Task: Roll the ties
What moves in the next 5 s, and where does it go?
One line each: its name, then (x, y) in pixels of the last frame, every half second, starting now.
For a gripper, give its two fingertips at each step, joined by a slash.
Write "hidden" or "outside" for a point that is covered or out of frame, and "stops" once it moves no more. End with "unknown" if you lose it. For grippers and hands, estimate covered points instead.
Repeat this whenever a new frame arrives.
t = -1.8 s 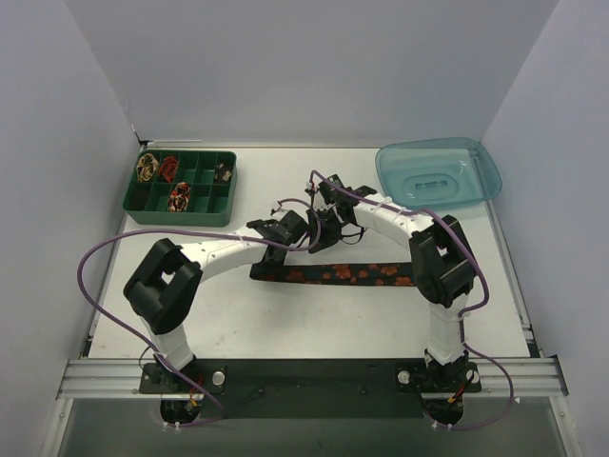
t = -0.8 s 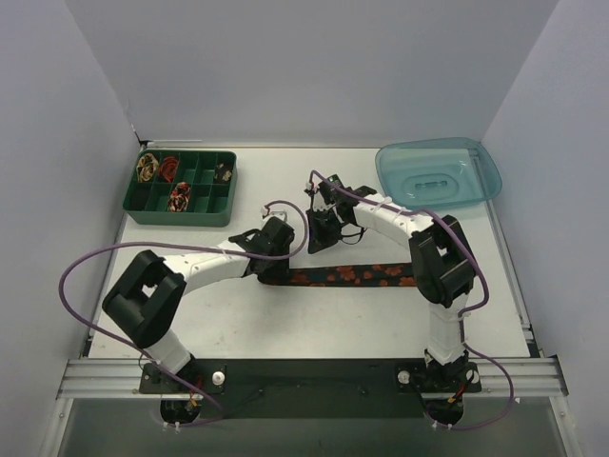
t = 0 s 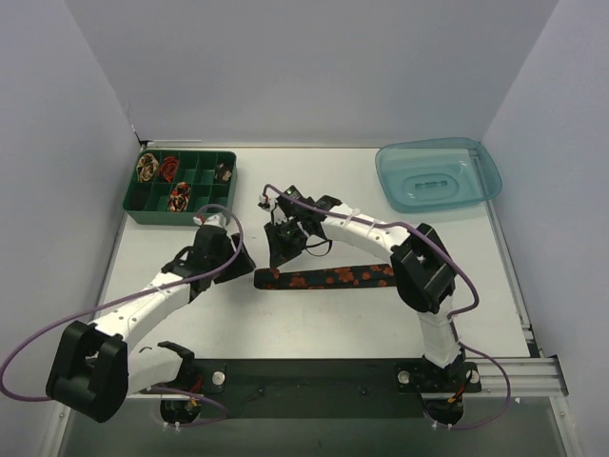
left gripper: (255, 267)/(246, 273) (262, 271)/(250, 281) (269, 274)/(256, 284) (272, 274)/(263, 282) (272, 269)/(268, 273) (275, 266)/(271, 270) (272, 268)/(268, 271) (264, 268)/(260, 270) (255, 269)/(253, 270) (254, 270)/(255, 272) (260, 270)/(263, 273)
right gripper: (270, 268)/(273, 268) (278, 274)/(280, 275) (281, 277)/(284, 278) (281, 277)/(284, 277) (280, 274)/(283, 275) (281, 272)/(284, 273) (282, 271)/(285, 272) (291, 267)/(294, 268) (302, 260)/(305, 261) (307, 258)/(310, 259) (307, 258)/(310, 259)

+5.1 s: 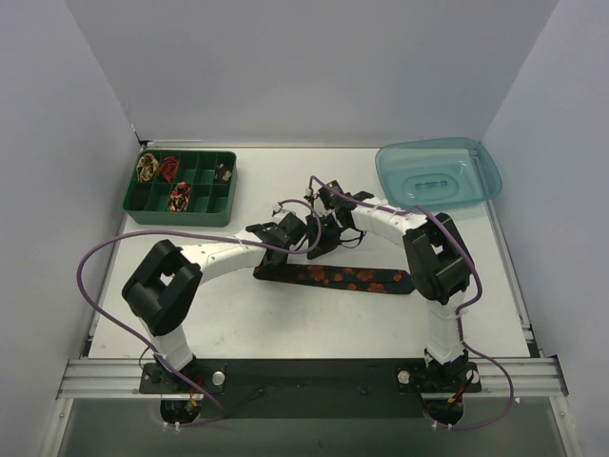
left gripper: (263, 270)/(265, 273) (268, 275)/(274, 277) (269, 273)/(264, 277) (257, 260)/(248, 268) (262, 268)/(252, 280) (272, 269)/(261, 280) (272, 270)/(267, 277) (275, 266)/(271, 271) stops
right gripper: (307, 258)/(310, 259) (307, 258)/(310, 259) (296, 261)/(299, 262) (273, 268)/(276, 269) (279, 272)/(282, 273) (283, 274)/(286, 275) (285, 274)/(288, 275) (286, 274)/(289, 275) (287, 273)/(290, 273) (290, 271)/(292, 272) (297, 265)/(300, 266)

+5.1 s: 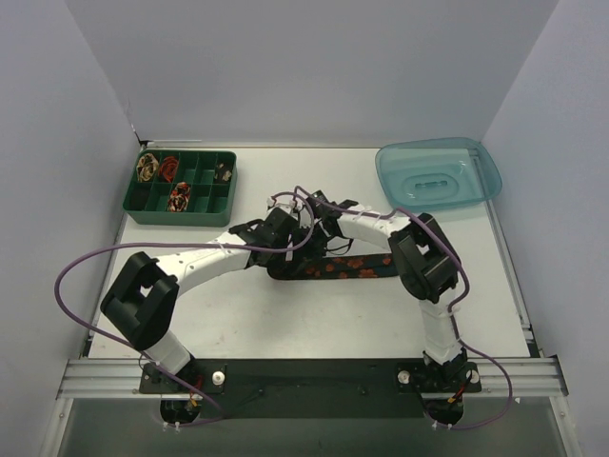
dark tie with orange flowers: (333, 268) (324, 270) (319, 273) (319, 277) (321, 278) stops
left gripper: (278, 268)/(275, 270) (264, 270)/(263, 272) (258, 268)/(259, 270) (260, 269)/(263, 271) (266, 272)/(270, 274) (271, 275)/(276, 277) (270, 269)/(271, 273) (264, 256)/(253, 265) (267, 261)/(248, 273) (269, 268)/(257, 281) (272, 268)/(265, 277)
right gripper: (299, 264)/(302, 265) (307, 261)/(310, 262) (319, 268)/(322, 269) (322, 269)/(325, 270) (332, 260)/(335, 261) (330, 261)/(333, 262) (312, 259)/(315, 260) (282, 259)/(284, 260) (280, 273)/(283, 274) (283, 276)/(286, 277) (285, 275)/(288, 276)

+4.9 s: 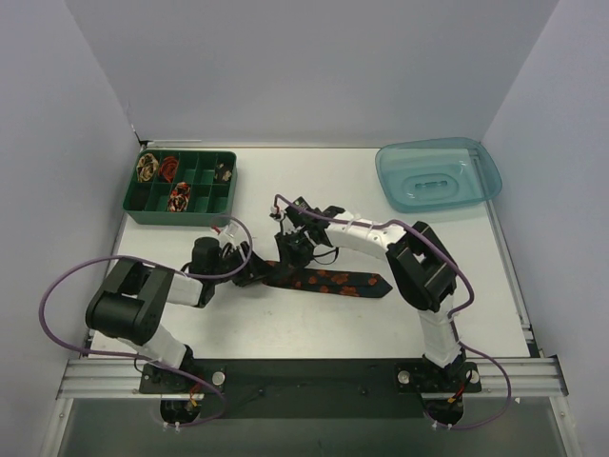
dark tie with orange flowers: (324, 281) (324, 279) (324, 279) (324, 283) (324, 283) (317, 282) (303, 283) (300, 288) (305, 296) (308, 299) (308, 301)
left gripper: (272, 268)/(265, 278) (273, 264)/(268, 271) (277, 260)/(273, 265) (284, 260)/(280, 265) (286, 263)/(283, 266) (277, 265)/(274, 267) (259, 271)/(258, 273) (256, 279)/(258, 281) (264, 286)/(268, 288) (270, 287)/(272, 290) (273, 284)/(271, 289)
right gripper: (285, 275)/(287, 276) (287, 272)/(290, 273) (290, 271)/(293, 272) (292, 271)/(295, 272) (294, 270)/(297, 270) (300, 266)/(303, 267) (313, 259)/(316, 260) (315, 260)/(318, 261) (315, 260)/(318, 261) (315, 268)/(318, 269) (314, 283)/(317, 284)

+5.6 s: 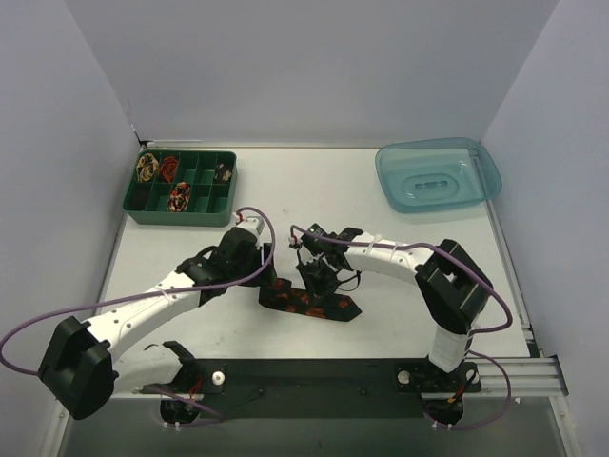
dark tie with orange flowers: (308, 302) (308, 292) (312, 285) stops
left gripper: (277, 279)/(269, 287) (277, 278)/(269, 285) (274, 275)/(264, 283) (268, 284)/(255, 295) (273, 282)/(258, 295) (276, 281)/(260, 294) (273, 283)/(258, 294) (270, 286)/(256, 298) (275, 281)/(263, 292) (279, 276)/(269, 286) (281, 272)/(274, 280)
right gripper: (313, 302)/(317, 303) (316, 290)/(320, 291) (317, 281)/(320, 281) (295, 272)/(298, 273) (293, 277)/(296, 278) (293, 281)/(296, 282) (292, 279)/(295, 280) (287, 276)/(289, 277) (290, 283)/(292, 284) stops

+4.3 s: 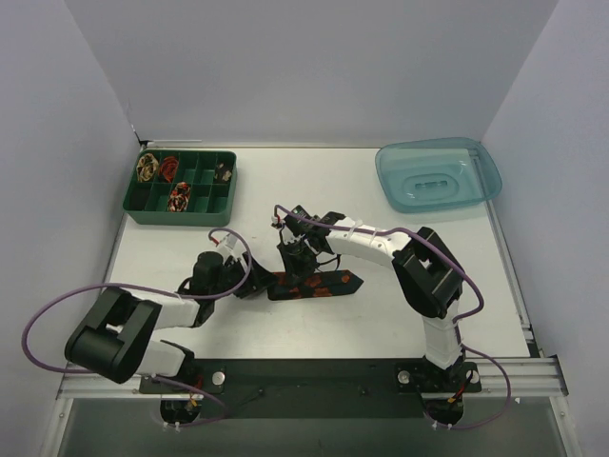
dark tie with orange flowers: (313, 285) (313, 285) (313, 286) (305, 284) (302, 284) (301, 284) (289, 281) (275, 278) (268, 275) (268, 273) (271, 269)
left gripper: (278, 278)/(267, 288) (280, 274)/(272, 282) (281, 269)/(277, 276) (274, 266)/(269, 273) (271, 264)/(267, 271) (270, 265)/(265, 271) (259, 264)/(255, 269) (248, 263)/(243, 267) stops
right gripper: (291, 284)/(294, 285) (292, 281)/(295, 282) (293, 278)/(296, 279) (293, 277)/(296, 278) (291, 276)/(294, 277) (291, 276)/(294, 277) (303, 269)/(305, 270) (315, 260)/(318, 261) (303, 274)/(307, 275) (299, 280)/(303, 281) (307, 268)/(311, 269)

